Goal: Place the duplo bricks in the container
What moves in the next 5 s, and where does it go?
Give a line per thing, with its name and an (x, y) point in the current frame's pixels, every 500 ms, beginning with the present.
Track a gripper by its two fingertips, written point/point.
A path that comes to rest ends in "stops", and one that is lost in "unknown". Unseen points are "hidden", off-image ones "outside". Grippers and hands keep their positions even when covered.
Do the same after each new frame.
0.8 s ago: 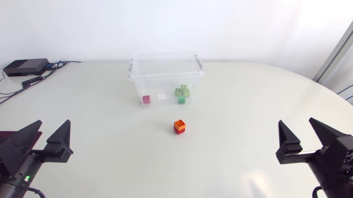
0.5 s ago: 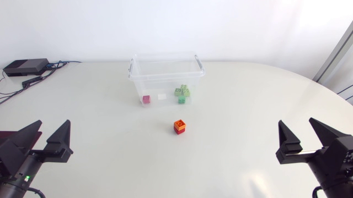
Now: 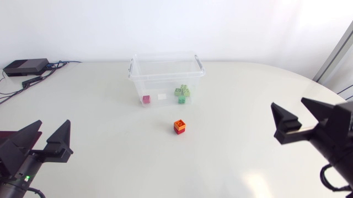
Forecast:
orange duplo brick: (180, 125) (180, 125) (180, 125) (180, 125) (181, 122) (185, 114) (185, 89) (183, 57) (180, 55) (174, 93) (159, 87)
red duplo brick: (180, 129) (180, 129) (180, 129) (180, 129) (181, 126) (185, 119) (184, 93) (181, 60) (179, 55) (180, 86) (178, 88)
dark green duplo brick: (181, 100) (181, 100) (181, 100) (181, 100) hidden hidden hidden (181, 100) (182, 99) (184, 99) (189, 98)
robot's right gripper: (267, 107)/(298, 102) (216, 97)/(242, 91) (186, 117)/(205, 111) (175, 125)/(193, 116) (173, 135)/(188, 126) (176, 130)/(182, 126) (180, 84)/(187, 81) (175, 57)/(182, 55) (171, 48)/(179, 46) (169, 62)/(188, 57) (197, 36)/(222, 32)

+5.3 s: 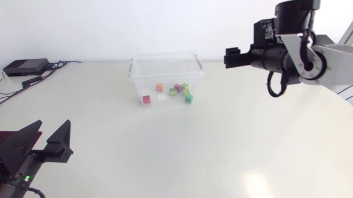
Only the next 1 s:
robot's right gripper: (225, 58)/(250, 55) (261, 91)/(290, 88) (275, 113)/(308, 110)

